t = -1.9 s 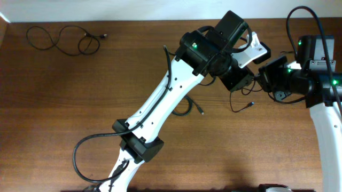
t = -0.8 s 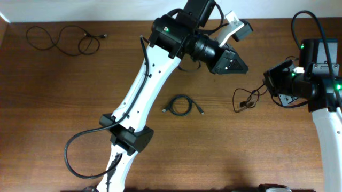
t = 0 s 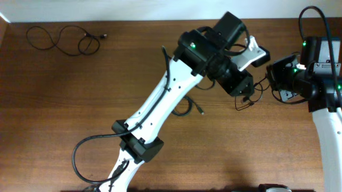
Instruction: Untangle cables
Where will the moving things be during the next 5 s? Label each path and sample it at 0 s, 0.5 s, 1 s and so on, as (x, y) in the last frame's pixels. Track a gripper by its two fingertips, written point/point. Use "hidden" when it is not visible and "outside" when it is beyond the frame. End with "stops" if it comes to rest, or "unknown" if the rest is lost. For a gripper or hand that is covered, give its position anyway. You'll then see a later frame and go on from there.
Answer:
thin black cable: (251, 95) (252, 95) (252, 95) (252, 95) (253, 93) (254, 92) (255, 91) (260, 95) stops
robot's left gripper: (248, 90)/(252, 93) (251, 93)/(255, 96) (251, 97)/(254, 99) (249, 96)/(253, 97) (245, 89)/(248, 90) (244, 88)/(244, 89) (247, 86)/(247, 86) (248, 83)/(248, 83) (246, 86)/(250, 87) (252, 95)/(256, 97) (252, 90)/(254, 91)
robot's right gripper: (268, 74)/(268, 74) (268, 74)/(268, 74) (268, 74)/(268, 74) (268, 74)/(268, 74) (268, 74)/(268, 74) (269, 74)/(269, 74) (273, 77)/(273, 77) (274, 77)/(274, 77) (274, 77)/(274, 77) (274, 78)/(274, 78) (271, 78)/(271, 78)

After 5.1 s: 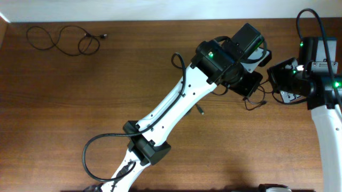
thin black cable: (258, 95) (258, 95) (259, 95) (259, 95) (258, 94) (258, 94) (259, 94) (260, 92) (262, 92) (262, 91) (262, 87)
robot's left gripper: (252, 90)/(253, 91) (252, 90)/(252, 90) (250, 89)/(255, 91) (250, 89)/(255, 91) (252, 89)/(254, 90) (253, 90)/(253, 90) (254, 88)/(254, 88) (260, 85)/(260, 85) (266, 81)/(266, 81) (271, 77)/(271, 77) (271, 65)/(271, 65)
robot's right gripper: (271, 78)/(271, 78) (271, 78)/(271, 78) (271, 78)/(271, 78) (270, 78)/(270, 78) (268, 77)/(268, 77) (271, 78)/(271, 78) (279, 79)/(279, 79) (280, 81)/(280, 81) (275, 81)/(276, 81) (278, 81)/(278, 81) (273, 82)/(273, 82)

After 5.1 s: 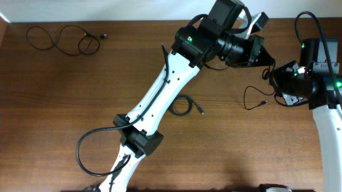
thin black cable: (262, 86) (262, 85) (262, 84) (261, 83) (261, 82) (250, 84) (249, 89) (249, 93) (235, 94) (235, 92) (236, 84)
robot's left gripper: (272, 62)/(272, 62) (273, 61)/(273, 61) (267, 58)/(267, 58) (268, 58)/(268, 58) (277, 47)/(277, 47) (212, 33)/(225, 18) (200, 51)/(221, 53) (233, 62)/(239, 81) (247, 74)/(249, 86) (248, 78)/(248, 78) (238, 72)/(238, 72)
robot's right gripper: (273, 82)/(273, 82) (275, 82)/(275, 82) (272, 81)/(273, 81) (266, 80)/(266, 80) (270, 85)/(270, 85) (269, 84)/(269, 84) (263, 66)/(263, 66) (267, 70)/(267, 70) (252, 70)/(252, 70) (252, 71)/(252, 71) (275, 55)/(290, 79)

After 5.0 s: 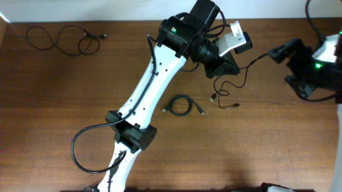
thin black cable: (235, 84) (242, 85) (242, 88) (235, 86) (238, 85) (240, 80) (241, 76) (241, 76) (239, 73) stops
robot's left gripper: (238, 72)/(238, 72) (240, 82)/(240, 82) (238, 83)/(238, 83) (230, 79)/(230, 79) (237, 74)/(237, 74) (238, 70)/(238, 70) (245, 63)/(245, 63) (241, 63)/(241, 63) (235, 57)/(235, 57) stops
robot's right gripper: (271, 54)/(286, 78) (287, 62)/(305, 87) (279, 62)/(290, 81) (279, 68)/(287, 80) (279, 74)/(284, 83) (274, 77)/(279, 86) (273, 81)/(279, 90) (271, 78)/(276, 87) (267, 78)/(272, 87) (277, 73)/(282, 82) (277, 74)/(281, 84)

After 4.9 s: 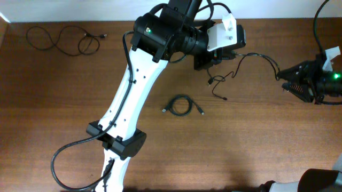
thin black cable: (240, 71) (239, 72) (238, 71) (231, 64) (222, 72) (211, 90) (211, 90) (211, 90) (211, 89) (213, 88) (214, 87)
robot's left gripper: (234, 57)/(234, 57) (235, 57)/(235, 57) (237, 55)/(237, 55) (227, 46)/(227, 50) (225, 51)/(225, 52) (215, 52)/(220, 71) (231, 90)/(243, 106) (244, 111)/(256, 123) (237, 106)/(248, 117) (240, 112)/(241, 113) (252, 100)/(252, 100)
robot's right gripper: (278, 75)/(282, 84) (274, 76)/(278, 85) (267, 80)/(267, 80) (273, 82)/(273, 82) (276, 82)/(277, 83) (273, 68)/(290, 88) (302, 79)/(326, 101) (325, 86)/outside stops

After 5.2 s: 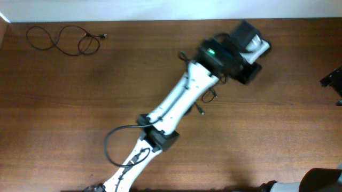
thin black cable: (215, 87) (195, 62) (151, 36) (115, 34) (91, 47) (67, 60) (63, 67) (61, 70) stops
robot's left gripper: (254, 77)/(254, 77) (227, 33)/(227, 33) outside outside (79, 6)/(79, 6) (43, 23)/(43, 23) (31, 54)/(32, 53) (7, 75)/(24, 59) (50, 68)/(68, 57) (67, 69)/(68, 69) (71, 64)/(71, 64)

